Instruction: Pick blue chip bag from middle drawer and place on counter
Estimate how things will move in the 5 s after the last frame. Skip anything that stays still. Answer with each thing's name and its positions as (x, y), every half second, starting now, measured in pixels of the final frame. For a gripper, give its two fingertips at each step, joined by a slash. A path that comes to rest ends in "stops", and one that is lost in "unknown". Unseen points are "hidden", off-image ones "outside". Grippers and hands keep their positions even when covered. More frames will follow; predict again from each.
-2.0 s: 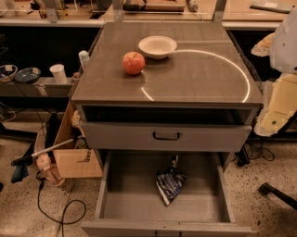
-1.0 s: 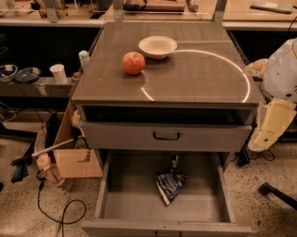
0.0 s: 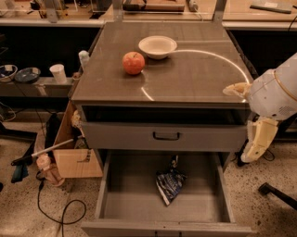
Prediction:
robot gripper: (244, 160)/(223, 91) (235, 167)/(220, 101) (226, 174)/(217, 110) (219, 182)/(214, 121) (216, 192)/(211, 133) (213, 202)/(209, 145) (206, 213)/(207, 156) (194, 214)/(198, 161) (187, 211)/(193, 159) (176, 202)/(182, 153) (176, 202)/(182, 153)

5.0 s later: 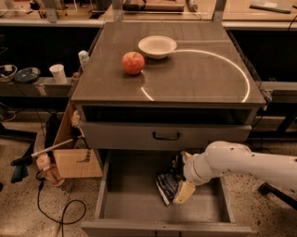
robot gripper: (176, 202)/(182, 153) (171, 202)/(176, 155) (165, 203)/(170, 158) (161, 204)/(166, 160) (160, 204)/(165, 162) (159, 204)/(164, 164) (159, 200)/(163, 168) (158, 195)/(162, 172) (158, 193)/(162, 174) (159, 191)/(163, 174) (159, 190)/(163, 175)

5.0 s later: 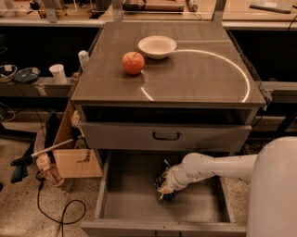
blue chip bag: (168, 182) (170, 183) (173, 183) (175, 181) (179, 173) (183, 165) (186, 159) (186, 155) (187, 144) (188, 133) (190, 124)
robot gripper: (159, 190)/(163, 175) (162, 192)/(165, 176) (164, 193)/(166, 177) (167, 192)/(169, 175) (170, 184)/(172, 167) (173, 175)/(176, 159) (176, 169)/(179, 153) (176, 166)/(179, 149) (177, 156)/(180, 138) (177, 146)/(181, 127) (178, 137)/(182, 117)

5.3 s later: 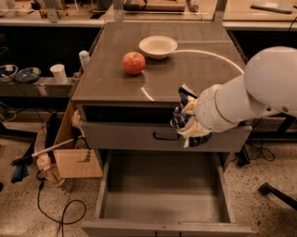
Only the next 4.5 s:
blue chip bag: (191, 118) (190, 101) (190, 84) (189, 72) (187, 69) (184, 64) (184, 61) (183, 61) (181, 62) (180, 63)
robot gripper: (179, 132)/(183, 111) (179, 115)/(182, 94) (179, 97)/(182, 77) (178, 85)/(181, 65) (176, 82)/(179, 63) (175, 75)/(178, 57) (174, 72)/(178, 54) (174, 72)/(177, 54) (174, 77)/(176, 51) (174, 81)/(175, 49)

